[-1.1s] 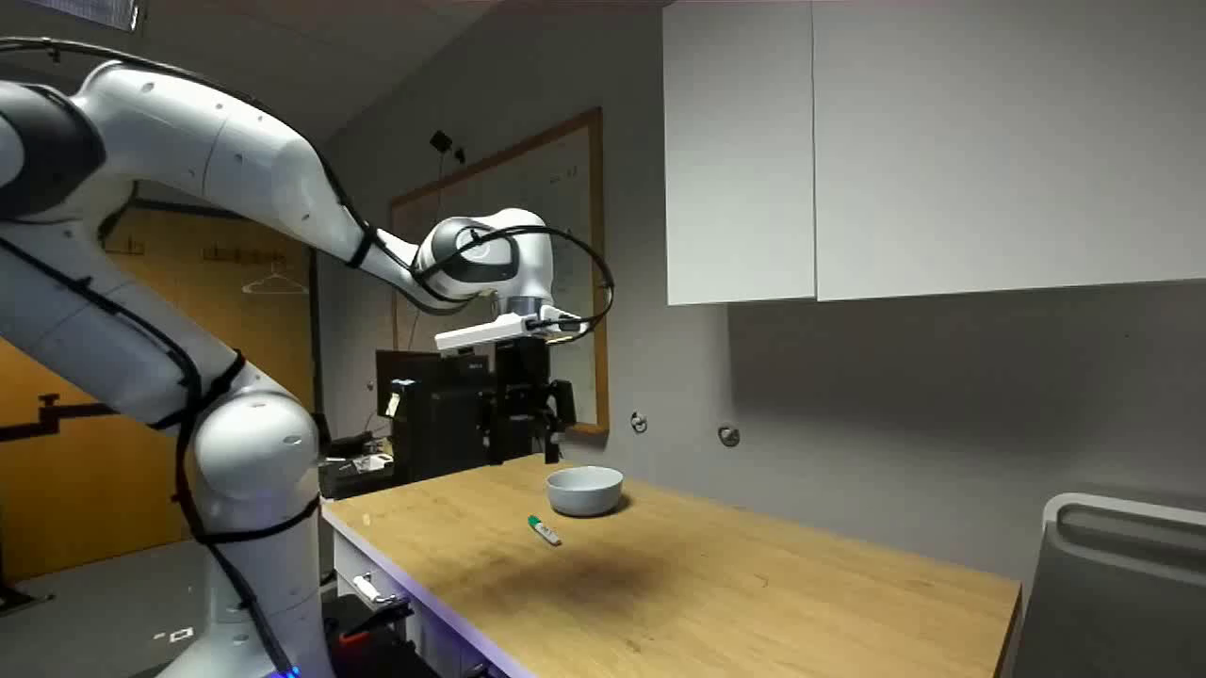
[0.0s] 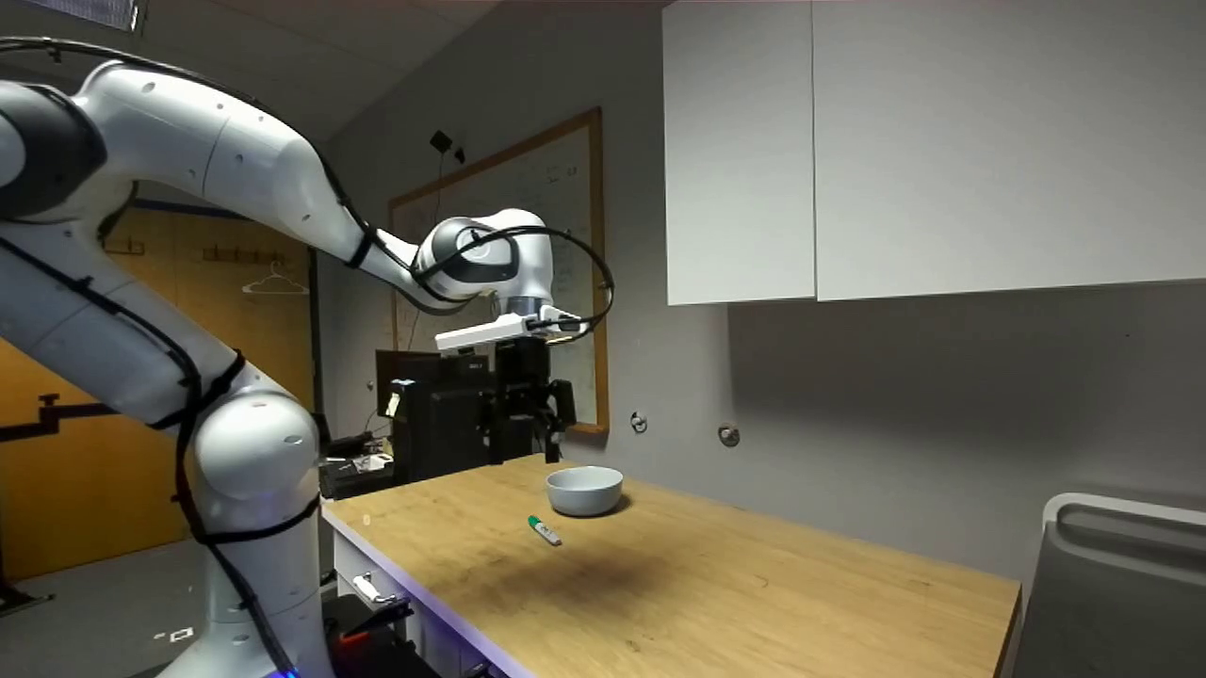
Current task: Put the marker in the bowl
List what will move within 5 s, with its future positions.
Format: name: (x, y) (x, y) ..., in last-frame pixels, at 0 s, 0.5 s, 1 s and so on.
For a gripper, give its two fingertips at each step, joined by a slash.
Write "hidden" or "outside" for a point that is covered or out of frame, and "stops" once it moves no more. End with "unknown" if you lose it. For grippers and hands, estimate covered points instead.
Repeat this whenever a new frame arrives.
gripper: (553, 463)/(500, 465) (565, 458)/(511, 465) (564, 450)/(513, 462) (558, 445)/(512, 455) (556, 458)/(514, 462) (564, 475)/(523, 476) (572, 492)/(529, 490) (574, 516)/(532, 511) (577, 533)/(535, 526) (573, 535)/(551, 531) (561, 522)/(551, 519)

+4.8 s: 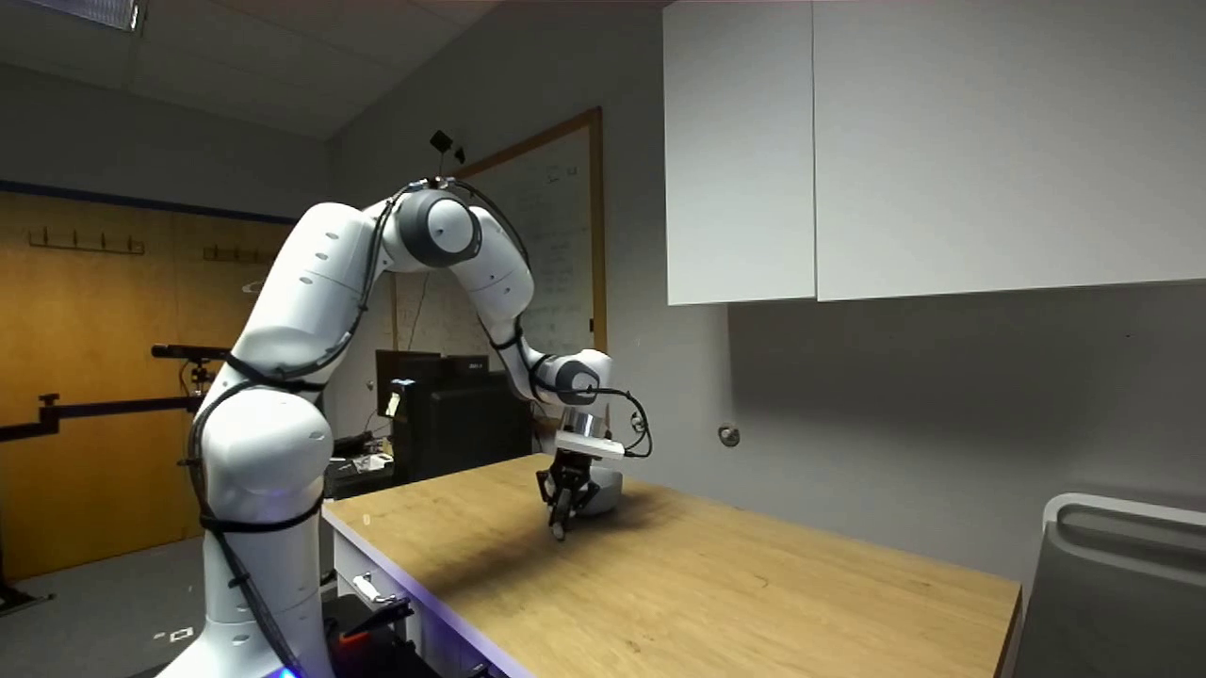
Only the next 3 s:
green-capped marker: (556, 527) (554, 513) (531, 493) (538, 471) (544, 449) (552, 446) (558, 455)
gripper: (565, 526)/(554, 524) (559, 514)/(549, 512) (540, 498)/(529, 496) (538, 477)/(527, 476) (554, 449)/(544, 449) (563, 450)/(553, 450) (566, 463)/(556, 462)

